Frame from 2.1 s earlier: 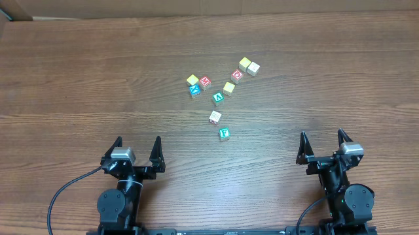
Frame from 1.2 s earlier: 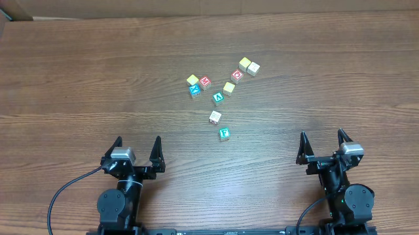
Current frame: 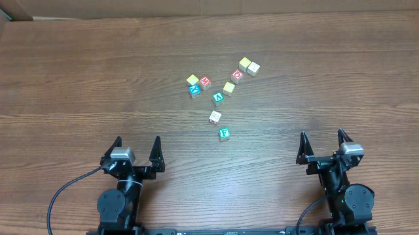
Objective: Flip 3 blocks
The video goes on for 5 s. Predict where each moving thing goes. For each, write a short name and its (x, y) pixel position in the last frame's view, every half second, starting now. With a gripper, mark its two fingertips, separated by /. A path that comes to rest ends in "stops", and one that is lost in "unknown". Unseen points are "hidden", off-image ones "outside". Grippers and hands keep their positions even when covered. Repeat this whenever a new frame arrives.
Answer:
robot's left gripper: (122, 138)/(155, 138) (126, 140)/(158, 140) (128, 117)/(162, 114) (140, 120)/(171, 113) (143, 117)/(173, 110) (143, 115)/(173, 108) (138, 116)/(169, 110) stops
robot's right gripper: (303, 133)/(338, 130) (290, 138)/(322, 127) (280, 122)/(308, 114) (265, 134)/(292, 142) (241, 136)/(266, 130) (234, 125)/(259, 116) (229, 125)/(257, 120) (215, 135)/(240, 127) (218, 132)/(236, 127) (221, 135)/(233, 133) (223, 135)/(230, 134)

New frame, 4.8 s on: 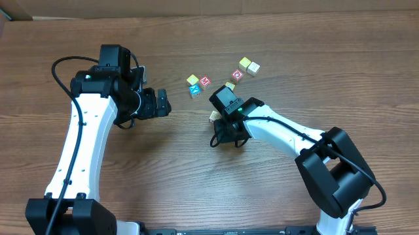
robot's left gripper: (137, 115)/(168, 109) (137, 115)/(168, 109) (136, 116)/(168, 110) (136, 116)/(168, 110) (136, 116)/(168, 110) (139, 116)/(165, 110) (181, 119)/(207, 117) (203, 123)/(223, 125) (209, 118)/(219, 120) (212, 119)/(216, 119) (205, 118)/(208, 118)
robot's right gripper: (223, 135)/(230, 133) (232, 137)/(240, 136) (249, 162)/(257, 162) (247, 163)/(254, 163) (240, 163)/(259, 162) (233, 139)/(253, 138) (235, 124)/(260, 122) (254, 132)/(281, 129) (255, 138)/(280, 134) stops

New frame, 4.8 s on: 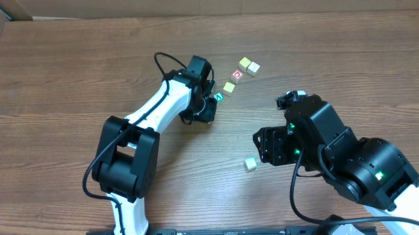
white picture block: (209, 118) hidden hidden hidden hidden hidden hidden hidden hidden (238, 164) (238, 164)
robot's left gripper: (206, 118)/(210, 118) (212, 120)/(215, 121) (221, 162)/(225, 163) (232, 168)/(235, 168) (231, 169)/(235, 169) (236, 165)/(239, 165) (236, 165)/(241, 165) (235, 166)/(242, 165) (229, 153)/(247, 154) (195, 115)/(214, 113) (198, 99)/(216, 98)
robot's right gripper: (255, 138)/(281, 135) (258, 144)/(284, 141) (269, 144)/(295, 146) (272, 147)/(297, 149) (271, 148)/(297, 150) (270, 149)/(296, 152) (270, 149)/(295, 151) (268, 149)/(295, 152) stops

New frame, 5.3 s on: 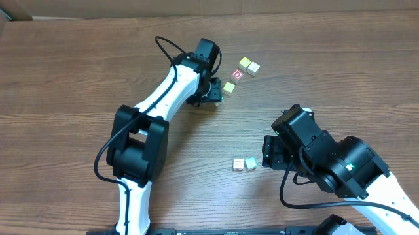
green A letter block: (218, 99) (218, 99) (218, 99) hidden (206, 104) hidden hidden hidden hidden hidden (227, 163)
robot's left gripper: (202, 99)/(218, 99) (213, 99)/(226, 97) (214, 105)/(224, 102) (218, 97)/(221, 96) (202, 102)/(206, 102) (203, 151)/(206, 151) (224, 167)/(227, 167) (224, 167)/(228, 167) (222, 167)/(231, 167) (223, 164)/(233, 164) (213, 166)/(221, 166)
robot's right gripper: (264, 149)/(293, 151) (264, 150)/(293, 151) (265, 151)/(294, 152) (265, 151)/(294, 153) (267, 153)/(295, 155) (271, 158)/(300, 159) (270, 160)/(299, 161) (270, 160)/(298, 161) (270, 160)/(298, 161) (269, 161)/(298, 162) (272, 159)/(291, 159)

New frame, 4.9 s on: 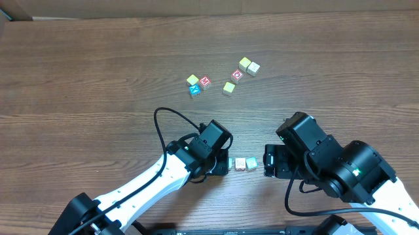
robot's left gripper: (215, 165)/(224, 164) (203, 170)/(210, 169) (205, 163)/(213, 163) (200, 159)/(204, 159) (202, 168)/(207, 168) (207, 168)/(211, 168) (208, 169)/(212, 169) (209, 169)/(212, 169) (213, 165)/(214, 165) (218, 165)/(218, 165) (219, 165)/(219, 165)
robot's right gripper: (267, 159)/(297, 160) (273, 156)/(273, 156) (264, 156)/(264, 156) (272, 156)/(272, 156) (271, 163)/(271, 163) (261, 163)/(261, 163) (258, 161)/(258, 161) stops

